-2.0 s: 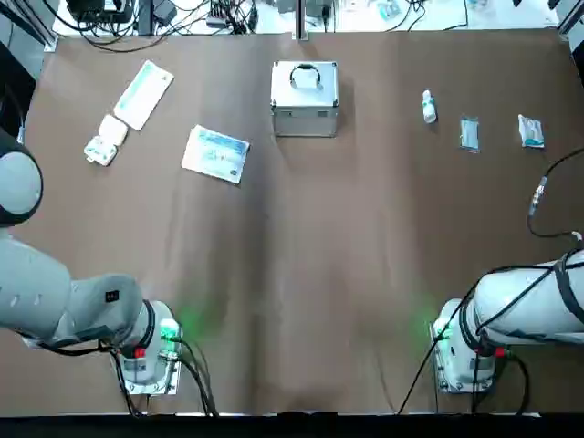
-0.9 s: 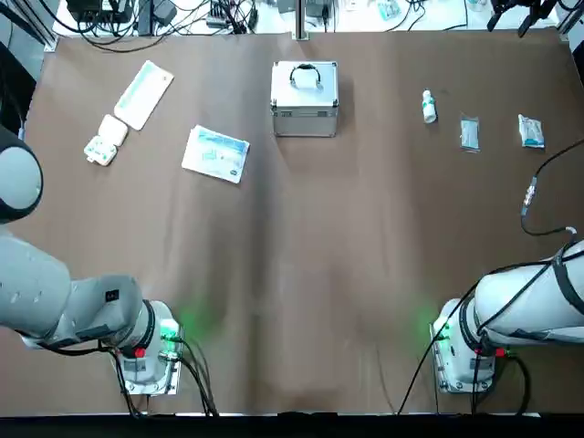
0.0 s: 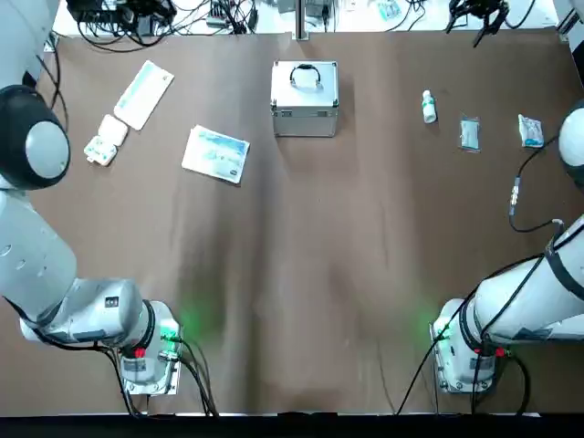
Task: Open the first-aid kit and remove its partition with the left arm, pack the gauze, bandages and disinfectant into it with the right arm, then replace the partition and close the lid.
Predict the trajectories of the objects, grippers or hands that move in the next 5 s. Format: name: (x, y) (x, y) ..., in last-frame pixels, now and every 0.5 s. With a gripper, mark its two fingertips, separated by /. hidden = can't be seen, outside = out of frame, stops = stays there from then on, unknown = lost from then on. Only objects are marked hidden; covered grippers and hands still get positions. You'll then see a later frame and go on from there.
left gripper: (141, 44)/(164, 29) (190, 59)/(212, 39) (221, 69)/(239, 45) (246, 73)/(259, 48) (272, 77)/(279, 52) (287, 82)/(291, 56) (295, 86)/(297, 59) (299, 92)/(300, 66) (298, 93)/(300, 67) (298, 92)/(300, 67) (299, 85)/(300, 72)
right gripper: (447, 33)/(474, 47) (412, 34)/(436, 53) (384, 47)/(402, 69) (366, 58)/(379, 81) (348, 69)/(357, 92) (338, 71)/(346, 94) (335, 69)/(342, 93) stops

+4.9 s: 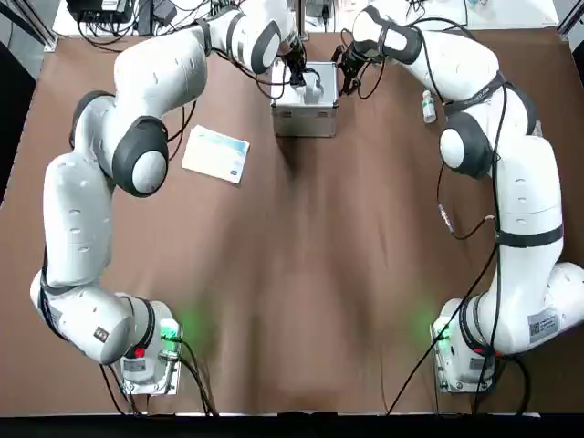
left gripper: (299, 86)/(300, 71) (299, 80)/(300, 74) (299, 79)/(300, 74) (300, 79)/(301, 73) (299, 82)/(300, 76) (299, 85)/(300, 79) (300, 90)/(301, 83) (301, 93)/(301, 87) (301, 97)/(302, 90) (301, 102)/(302, 94) (300, 129)/(302, 104)

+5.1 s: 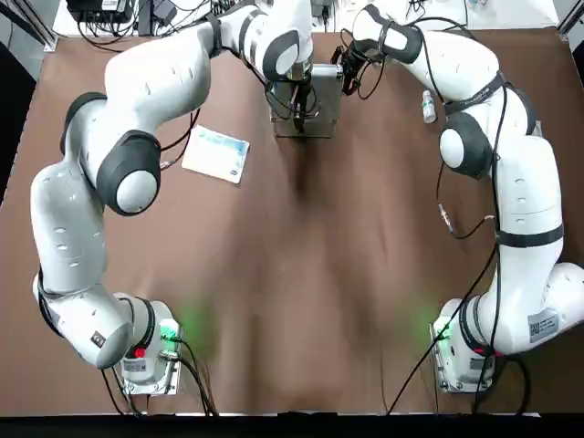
left gripper: (300, 132)/(302, 106) (301, 142)/(303, 113) (304, 144)/(305, 116) (304, 142)/(305, 114) (303, 137)/(304, 109) (294, 121)/(302, 96) (281, 99)/(300, 78) (267, 76)/(298, 61) (258, 50)/(297, 40) (266, 48)/(299, 40) (271, 64)/(298, 58)
right gripper: (331, 70)/(339, 96) (331, 70)/(339, 96) (331, 70)/(339, 96) (331, 70)/(339, 96) (332, 70)/(340, 95) (334, 68)/(342, 92) (337, 64)/(346, 86) (339, 60)/(349, 81) (355, 49)/(367, 68) (390, 24)/(406, 39) (443, 15)/(464, 22)

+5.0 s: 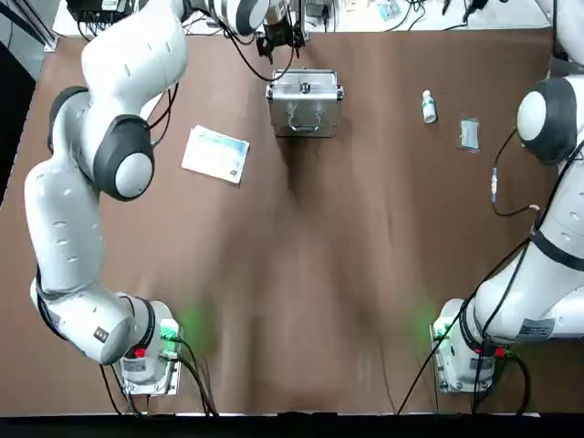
white plastic partition tray: (305, 89) (305, 89) (305, 89) (305, 89) (305, 89) (305, 89) (305, 89) (305, 89) (305, 88) (306, 86) (309, 68)
left gripper: (271, 64)/(298, 58) (274, 76)/(301, 71) (277, 88)/(304, 83) (279, 95)/(306, 92) (280, 98)/(307, 95) (281, 98)/(307, 96) (282, 99)/(307, 96) (283, 99)/(307, 97) (287, 99)/(307, 96) (287, 97)/(307, 95) (293, 80)/(310, 76)
right gripper: (443, 15)/(464, 22) (441, 43)/(461, 48) (437, 70)/(456, 73) (432, 81)/(451, 85) (426, 101)/(444, 104) (423, 109)/(441, 112) (421, 111)/(440, 115) (420, 111)/(441, 114) (421, 113)/(438, 116) stops

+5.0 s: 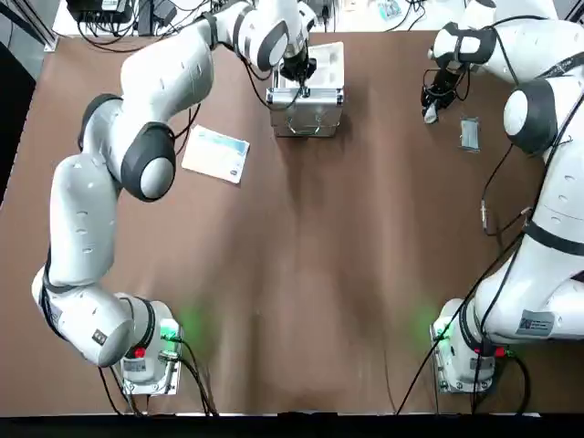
white plastic partition tray: (309, 68) (303, 53) (280, 31) (243, 16) (216, 22) (200, 39) (194, 55) (203, 70) (212, 84) (218, 92) (220, 94)
small white disinfectant bottle: (431, 108) (407, 93) (378, 75) (345, 71) (328, 76) (322, 83) (319, 87) hidden hidden hidden hidden
left gripper: (293, 80)/(310, 76) (285, 65)/(301, 61) (261, 44)/(277, 40) (223, 29)/(238, 26) (197, 33)/(211, 30) (184, 48)/(197, 44) (181, 62)/(193, 59) (191, 77)/(202, 73) (201, 91)/(212, 87) (206, 98)/(217, 94) (208, 99)/(220, 95)
right gripper: (424, 113)/(434, 115) (401, 95)/(413, 98) (372, 75)/(384, 79) (340, 69)/(352, 74) (322, 74)/(334, 80) (316, 80)/(328, 85) (320, 77)/(333, 84) (338, 62)/(352, 73) (362, 49)/(376, 62) (420, 53)/(435, 63) (470, 89)/(485, 95)

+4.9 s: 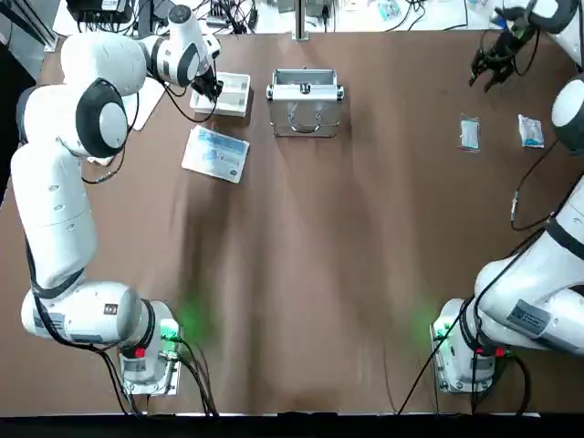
light blue wrapped bandage roll: (469, 134) (469, 134) (468, 133) (459, 124) (449, 114) (416, 98) (357, 73) (318, 75) (301, 89) hidden hidden
left gripper: (209, 100)/(220, 96) (198, 88)/(217, 87) (187, 74)/(213, 77) (173, 58)/(202, 61) (159, 42)/(190, 44) (147, 31)/(181, 32) (139, 28)/(174, 26) (136, 26)/(171, 20) (120, 20)/(151, 11) (89, 18)/(119, 6) outside
right gripper: (470, 86)/(485, 92) (470, 109)/(485, 115) (469, 128)/(483, 134) (460, 118)/(470, 123) (452, 108)/(458, 112) (419, 92)/(423, 95) (360, 67)/(364, 71) (321, 72)/(325, 77) (301, 88)/(305, 92) (297, 84)/(306, 95) (299, 70)/(308, 83)

